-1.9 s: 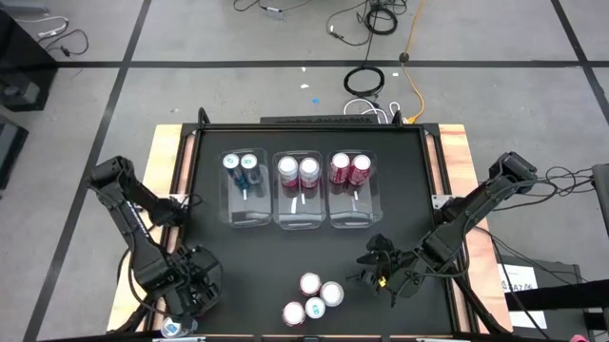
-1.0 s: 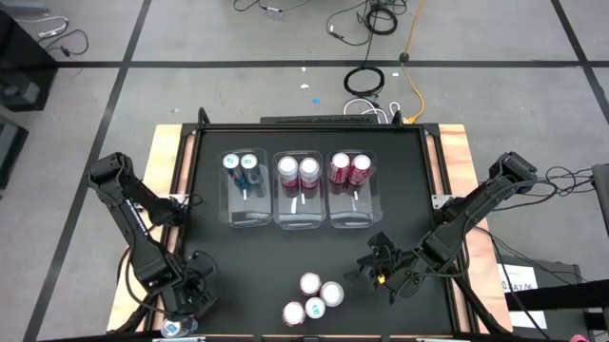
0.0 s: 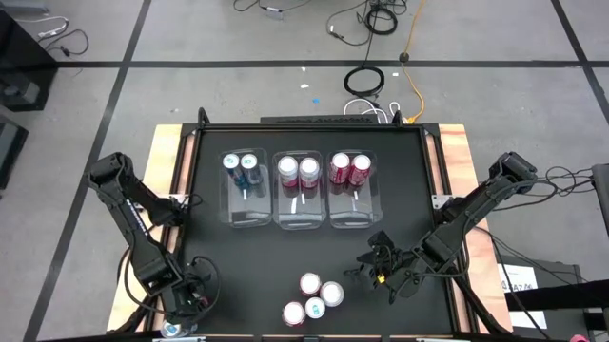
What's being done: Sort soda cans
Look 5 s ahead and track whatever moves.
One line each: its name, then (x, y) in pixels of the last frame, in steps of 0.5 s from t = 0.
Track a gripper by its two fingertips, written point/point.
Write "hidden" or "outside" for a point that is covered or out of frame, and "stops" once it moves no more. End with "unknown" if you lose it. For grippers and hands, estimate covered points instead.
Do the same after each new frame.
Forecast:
pink and white soda can: hidden (200, 303) (201, 302) (217, 296) (238, 285) (279, 244) (295, 190) (290, 193) stops
left gripper: (188, 315)/(208, 299) (192, 313)/(207, 295) (193, 312)/(208, 294) (210, 306)/(224, 288) (232, 295)/(244, 276) (272, 255)/(281, 234) (289, 202)/(298, 181) (289, 203)/(293, 183) stops

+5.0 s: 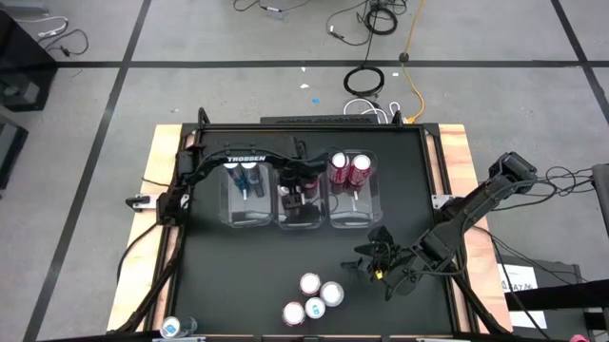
left gripper: (291, 204)/(291, 183) (290, 207)/(290, 179) (294, 203)/(292, 173) (293, 210)/(292, 179) (285, 239)/(288, 204) (284, 265)/(291, 230) (284, 291)/(294, 256) (275, 276)/(282, 248) (265, 266)/(271, 241) (258, 264)/(266, 240) (257, 266)/(265, 242)
right gripper: (340, 264)/(354, 249) (340, 264)/(354, 249) (341, 267)/(355, 250) (342, 270)/(355, 251) (343, 274)/(354, 253) (343, 273)/(354, 253) (343, 273)/(354, 254) (341, 277)/(351, 258) (335, 285)/(346, 265) (327, 298)/(330, 275) (324, 305)/(321, 281)

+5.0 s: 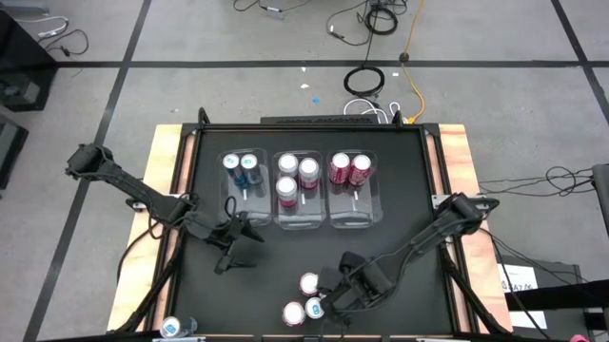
pink and white soda can: (331, 294) hidden hidden hidden (306, 203) (302, 199) (306, 196) stops
right gripper: (324, 305)/(321, 281) (328, 304)/(322, 284) (327, 300)/(323, 281) (318, 257)/(314, 238) (308, 215)/(305, 194) (302, 209)/(301, 188) (304, 206)/(304, 186) (304, 207)/(304, 184) (307, 204)/(305, 178) (311, 228)/(309, 200) (311, 248)/(310, 219)

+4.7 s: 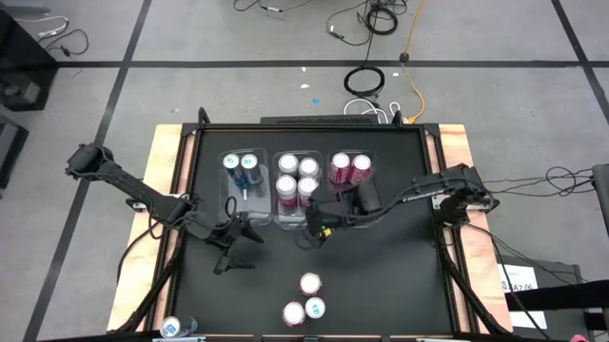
right gripper: (313, 237)/(310, 209) (310, 255)/(310, 225) (307, 272)/(310, 242) (304, 287)/(309, 256) (304, 294)/(305, 265) (313, 299)/(306, 269) (326, 296)/(319, 267) (343, 312)/(334, 284) (343, 314)/(335, 288) (333, 307)/(326, 283) (323, 299)/(316, 276)

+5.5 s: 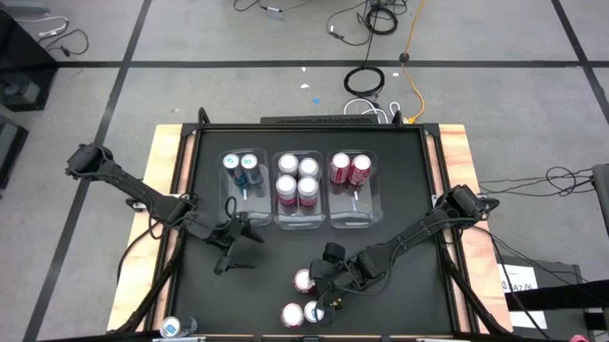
dark red soda can: (304, 281) (304, 281) (304, 281) (304, 281) (304, 280) (304, 277) (303, 275) (303, 272) (301, 271) (302, 266) (309, 256)
right gripper: (312, 292)/(306, 270) (311, 292)/(306, 270) (309, 292)/(306, 270) (308, 291)/(305, 270) (307, 291)/(304, 270) (307, 288)/(304, 267) (306, 285)/(303, 264) (305, 282)/(303, 261) (304, 281)/(301, 260) (305, 276)/(302, 255) (315, 263)/(311, 242)

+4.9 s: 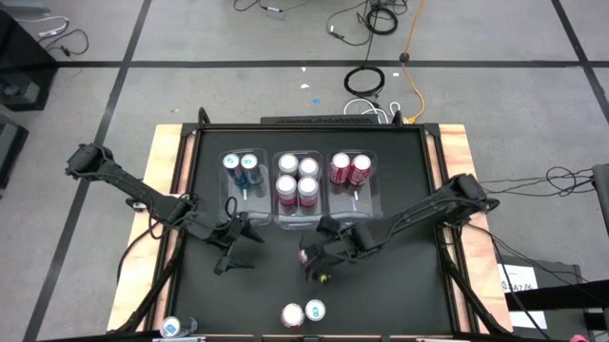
dark red soda can: (309, 256) hidden hidden hidden hidden hidden hidden (364, 185) stops
left gripper: (256, 267)/(264, 242) (258, 263)/(264, 239) (259, 260)/(265, 235) (261, 256)/(265, 232) (261, 256)/(265, 232) (261, 256)/(265, 232) (261, 256)/(265, 232) (261, 256)/(265, 233) (264, 255)/(268, 233) (257, 255)/(256, 233) (243, 256)/(233, 234)
right gripper: (312, 267)/(308, 246) (325, 248)/(322, 228) (337, 230)/(336, 209) (350, 211)/(349, 191) (355, 203)/(354, 183) (355, 202)/(354, 180) (356, 201)/(355, 177) (357, 212)/(355, 188) (355, 241)/(352, 221) (355, 270)/(351, 252) (357, 294)/(354, 274)

